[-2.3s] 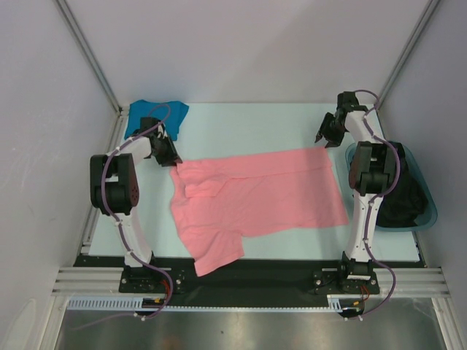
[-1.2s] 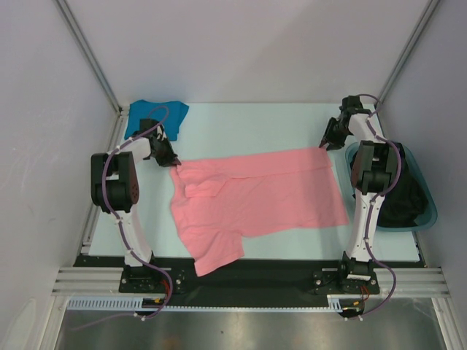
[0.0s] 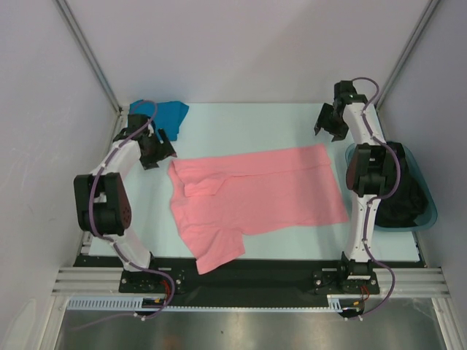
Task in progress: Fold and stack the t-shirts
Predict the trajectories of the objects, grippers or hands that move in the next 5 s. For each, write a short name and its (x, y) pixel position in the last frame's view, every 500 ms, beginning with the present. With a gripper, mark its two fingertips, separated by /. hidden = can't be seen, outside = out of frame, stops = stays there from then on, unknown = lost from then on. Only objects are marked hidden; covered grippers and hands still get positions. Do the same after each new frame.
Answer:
robot's left gripper: (159, 165)/(176, 156) (178, 191)/(192, 185) (181, 189)/(193, 184) (187, 192)/(192, 190) (193, 179)/(195, 178) (192, 175)/(193, 173) (191, 179)/(192, 177) (189, 174)/(191, 173) stops
robot's right gripper: (317, 134)/(331, 140) (249, 159)/(263, 160) (225, 175)/(233, 177) (218, 185)/(224, 187) (216, 187)/(224, 190) (212, 183)/(220, 187) (204, 164)/(210, 170) (207, 165)/(213, 171) (209, 175)/(219, 184) (207, 165)/(216, 178) (206, 162)/(213, 175)

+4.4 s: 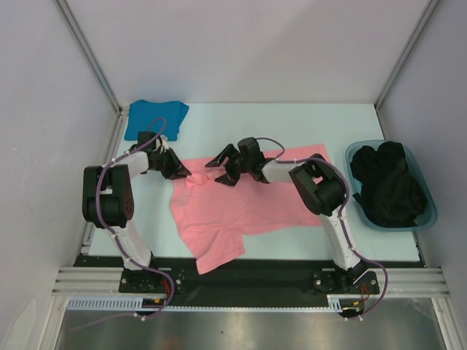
robot's left gripper: (189, 175)/(190, 174) (188, 175)/(189, 174) (188, 175)/(189, 174) (188, 177)/(189, 176) (188, 177)/(189, 176) (188, 177)/(189, 176) (189, 177)/(189, 177) (189, 177)/(189, 177) (189, 177)/(189, 176) (189, 179)/(189, 178) (190, 190)/(191, 189)
robot's right gripper: (207, 166)/(216, 179) (206, 163)/(213, 176) (207, 155)/(212, 168) (210, 146)/(213, 160) (208, 140)/(219, 146) (214, 174)/(226, 168) (212, 169)/(221, 163) (207, 168)/(215, 163) (212, 167)/(212, 167) (219, 173)/(219, 173) (224, 182)/(224, 182)

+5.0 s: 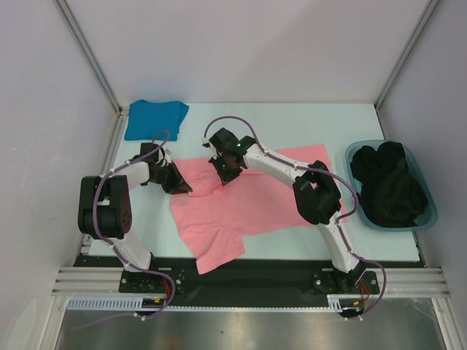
robot's left gripper: (190, 191)/(191, 190) (190, 195)/(191, 194) (177, 186)/(185, 181) (187, 166)/(191, 163) (181, 162)/(185, 159) (165, 158)/(181, 150) (175, 208)/(189, 203) (189, 262)/(201, 260) (195, 270)/(205, 267) (204, 269)/(204, 269) (208, 230)/(208, 230)
robot's right gripper: (224, 184)/(224, 184) (226, 194)/(226, 194) (231, 185)/(238, 183) (263, 163)/(272, 163) (290, 175)/(299, 176) (299, 188)/(310, 189) (296, 199)/(307, 200) (292, 202)/(303, 203) (294, 203)/(304, 204) (294, 203)/(304, 204) (310, 204)/(316, 206)

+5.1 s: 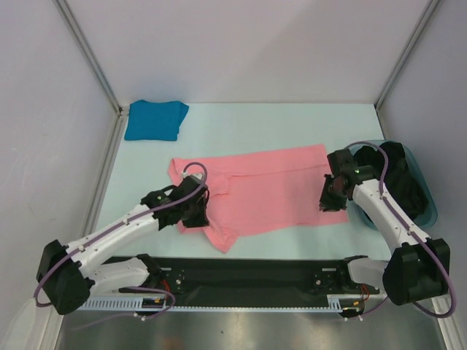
pink t-shirt: (255, 193) (255, 192) (255, 192) (255, 192) (255, 192) (255, 188) (254, 181) (252, 177) stops
robot's left gripper: (207, 223)/(207, 223) (215, 212)/(215, 212) (209, 210)/(209, 210) (205, 212)/(205, 212) (198, 219)/(198, 219) (198, 203)/(198, 203) (198, 175)/(198, 175) (197, 160)/(197, 160) (191, 157)/(191, 157) (190, 159)/(190, 159) (186, 162)/(186, 162)
robot's right gripper: (321, 208)/(324, 209) (341, 220)/(343, 222) (344, 220)/(348, 225) (346, 219)/(346, 219) (340, 220)/(340, 220) (342, 200)/(342, 200) (337, 178)/(337, 178) (331, 169)/(331, 169) stops

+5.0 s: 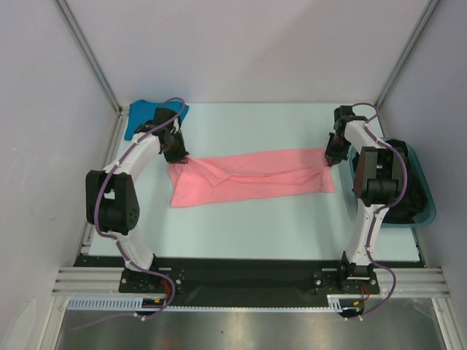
robot's left gripper: (186, 162)/(186, 162) (184, 163)/(184, 163) (164, 172)/(183, 166) (168, 215)/(182, 204) (170, 217)/(182, 206) (176, 210)/(178, 208) (175, 208)/(175, 208) (166, 210)/(166, 210) (162, 212)/(173, 201) (169, 208)/(177, 200) (169, 198)/(178, 192)
robot's right gripper: (330, 166)/(330, 166) (330, 167)/(332, 168) (329, 165)/(344, 170) (325, 185)/(338, 191) (326, 186)/(338, 192) (325, 186)/(336, 192) (331, 190)/(335, 192) (337, 192)/(337, 192) (333, 194)/(342, 196) (331, 183)/(338, 185) (333, 188)/(339, 190)

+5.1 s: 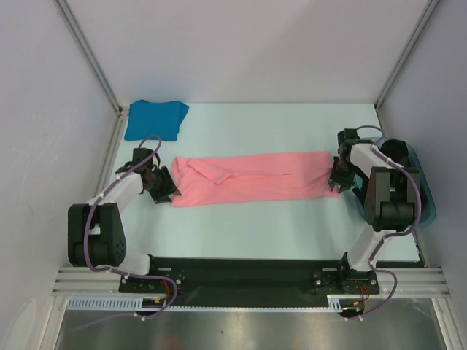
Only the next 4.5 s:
robot's left gripper: (171, 199)/(180, 194) (171, 203)/(181, 198) (173, 204)/(178, 201) (173, 207)/(173, 207) (169, 207)/(169, 207) (157, 212)/(171, 205) (197, 186)/(204, 183) (217, 189)/(222, 187) (229, 168)/(235, 167) (227, 167)/(238, 166)
robot's right gripper: (333, 190)/(339, 191) (335, 191)/(340, 193) (336, 192)/(339, 193) (340, 197)/(340, 197) (342, 199)/(342, 199) (338, 203)/(345, 204) (330, 180)/(341, 181) (331, 182)/(343, 184) (334, 188)/(347, 190) (333, 190)/(346, 192)

